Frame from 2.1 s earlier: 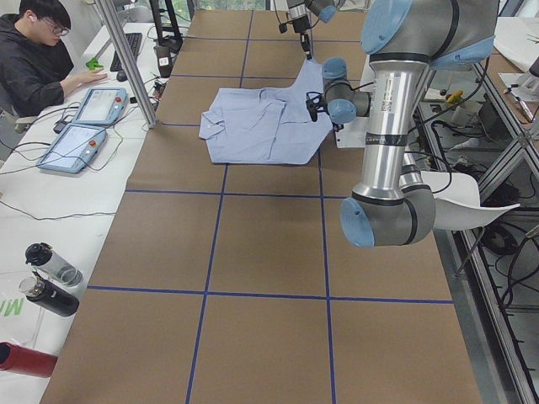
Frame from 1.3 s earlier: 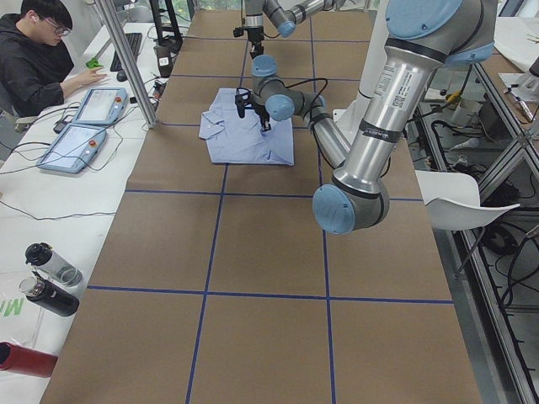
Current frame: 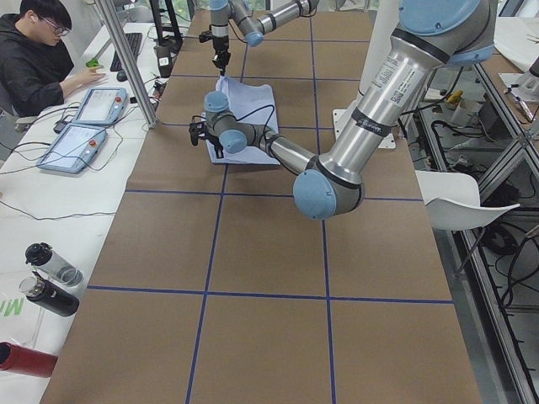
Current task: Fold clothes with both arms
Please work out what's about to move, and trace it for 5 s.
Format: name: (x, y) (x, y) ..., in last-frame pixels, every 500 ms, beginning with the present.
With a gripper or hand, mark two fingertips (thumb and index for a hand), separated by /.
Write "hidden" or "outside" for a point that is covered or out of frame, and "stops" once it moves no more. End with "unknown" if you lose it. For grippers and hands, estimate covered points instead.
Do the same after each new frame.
light blue shirt: (242, 123) (241, 124) (241, 125) (241, 125) (241, 125) (241, 125) (241, 125) (247, 122) (258, 115) (269, 109) (279, 105)
human hand on the left: (99, 69)/(106, 74) (101, 70)/(108, 75) (102, 71)/(109, 75) (102, 71)/(110, 76) (102, 71)/(109, 75) (101, 70)/(108, 75) (101, 69)/(108, 75) (101, 69)/(107, 75) (100, 68)/(107, 74) (100, 68)/(106, 73) (90, 60)/(93, 64)
robot's left gripper: (219, 157)/(219, 157) (216, 154)/(216, 154) (214, 156)/(214, 155) (214, 158)/(214, 152) (218, 156)/(217, 138) (220, 151)/(219, 133) stops
robot's right gripper: (223, 76)/(224, 76) (225, 76)/(226, 76) (226, 77)/(227, 77) (225, 79)/(227, 77) (228, 78)/(235, 74) (254, 80)/(260, 75) (265, 88)/(270, 82) (269, 91)/(272, 87) (273, 88)/(273, 88) (295, 75)/(296, 75) (334, 74)/(334, 74)

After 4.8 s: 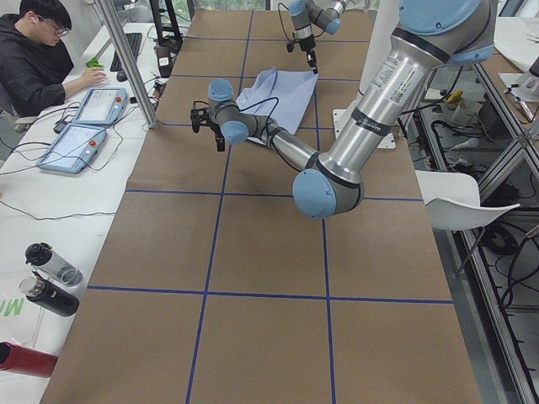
light blue shirt: (275, 105) (283, 105) (292, 105) (296, 104) (296, 104) (296, 104) (296, 104) (294, 104) (281, 110) (264, 118) (258, 120)
human hand on the left: (99, 67)/(105, 73) (79, 51)/(79, 53) (59, 35)/(53, 33) (49, 27)/(39, 23) outside outside outside (8, 53)/(2, 50) outside outside outside
robot's left gripper: (220, 151)/(218, 133) (222, 148)/(220, 129) (243, 140)/(242, 122) (274, 137)/(270, 120) (283, 143)/(279, 129) (287, 146)/(283, 133) (287, 144)/(285, 138) (279, 139)/(279, 139) (242, 144)/(242, 144) (210, 140)/(210, 139) (201, 131)/(201, 131)
robot's right gripper: (316, 73)/(316, 73) (345, 76)/(346, 75) (312, 85)/(317, 80) (279, 71)/(287, 69) (273, 66)/(281, 65) (272, 65)/(281, 64) (272, 65)/(280, 64) (270, 63)/(278, 62) (268, 61)/(275, 60) (265, 60)/(272, 59) (263, 59)/(270, 59)

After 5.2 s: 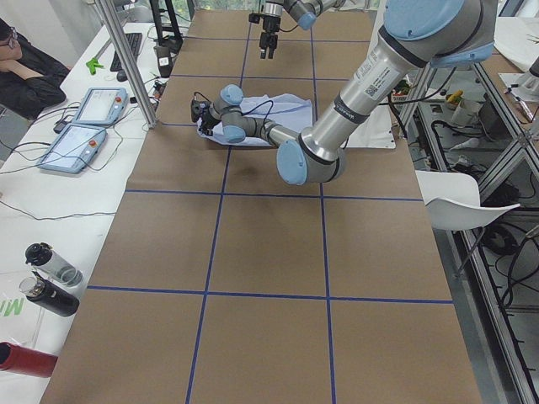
robot's left gripper: (201, 131)/(201, 128) (208, 138)/(208, 121) (221, 144)/(221, 124) (227, 146)/(227, 125) (228, 147)/(228, 127) (228, 148)/(228, 127) (227, 150)/(227, 129) (228, 150)/(228, 129) (228, 148)/(228, 128) (229, 146)/(229, 125) (251, 139)/(247, 119)
robot's right gripper: (263, 60)/(270, 60) (258, 73)/(262, 70) (255, 92)/(256, 85) (248, 111)/(248, 100) (251, 113)/(251, 100) (255, 114)/(254, 101) (255, 113)/(254, 99) (253, 105)/(252, 90) (255, 95)/(253, 81) (255, 89)/(252, 75) (260, 78)/(258, 67)

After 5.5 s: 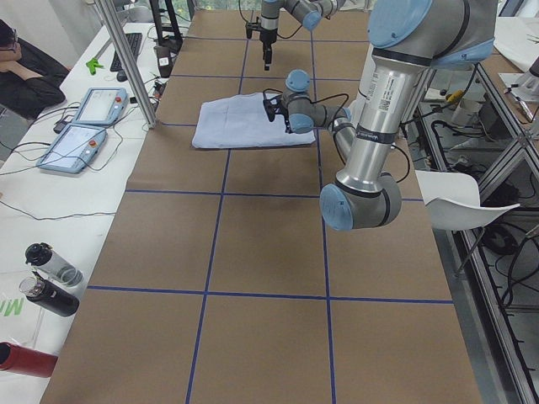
robot's left gripper: (290, 132)/(283, 114) (313, 141)/(306, 125) (315, 144)/(308, 130) (313, 146)/(308, 135) (313, 146)/(308, 137) (312, 144)/(310, 138) (311, 139)/(311, 138) (310, 134)/(310, 134) stops
robot's right gripper: (268, 70)/(266, 60) (276, 72)/(275, 64) (279, 74)/(278, 67) (279, 74)/(278, 67) (279, 74)/(278, 67) (279, 74)/(278, 67) (278, 74)/(279, 67) (283, 80)/(286, 73) (295, 94)/(301, 86) (300, 104)/(309, 95) (302, 106)/(311, 98)

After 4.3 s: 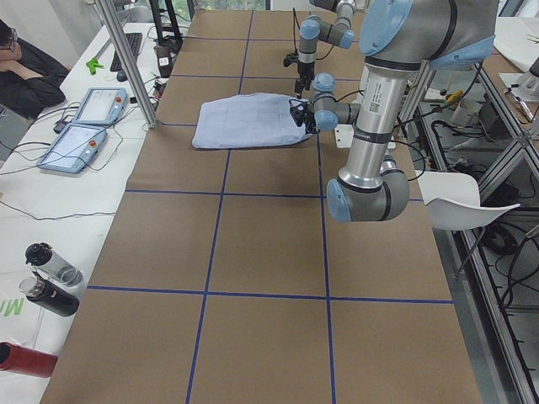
light blue shirt: (253, 121) (253, 121) (253, 121) (253, 121) (253, 121) (253, 121) (253, 121) (253, 120) (261, 119) (271, 119) (274, 119)
robot's left gripper: (307, 133)/(307, 133) (307, 132)/(306, 132) (306, 130)/(306, 130) (306, 130)/(306, 130) (306, 130)/(306, 130) (305, 129)/(305, 129) (305, 128)/(305, 128) (305, 127)/(305, 126) (310, 120)/(310, 119) (322, 115)/(322, 115) (330, 108)/(330, 107)
robot's right gripper: (300, 101)/(308, 93) (301, 105)/(310, 97) (303, 108)/(313, 99) (304, 110)/(314, 101) (305, 110)/(314, 102) (307, 110)/(311, 105) (307, 108)/(309, 107) (306, 106)/(307, 105) (310, 99)/(310, 98) (324, 92)/(324, 92) (325, 86)/(326, 86)

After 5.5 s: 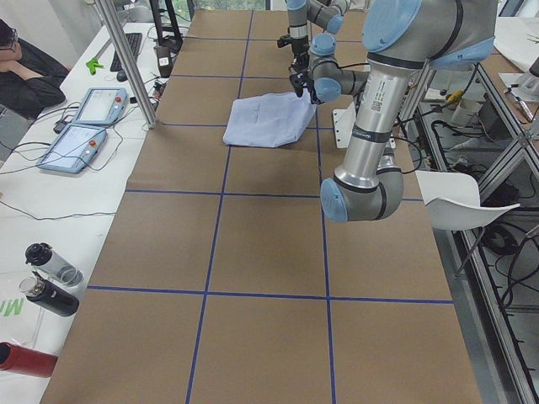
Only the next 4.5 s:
light blue shirt: (270, 119) (263, 120) (257, 121) (255, 120) stops
robot's left gripper: (311, 103)/(311, 103) (280, 106)/(280, 105) (261, 115)/(261, 115) (252, 117)/(252, 117) (243, 123)/(243, 123) (236, 129)/(236, 128) (234, 131)/(234, 131) (230, 134)/(228, 126) (222, 137)/(216, 119) (224, 141)/(220, 123)
robot's right gripper: (302, 81)/(302, 80) (277, 83)/(277, 83) (258, 86)/(258, 86) (247, 93)/(248, 93) (239, 95)/(239, 95) (233, 99)/(233, 99) (232, 100)/(232, 100) (228, 97)/(232, 95) (222, 91)/(233, 86) (225, 88)/(234, 83)

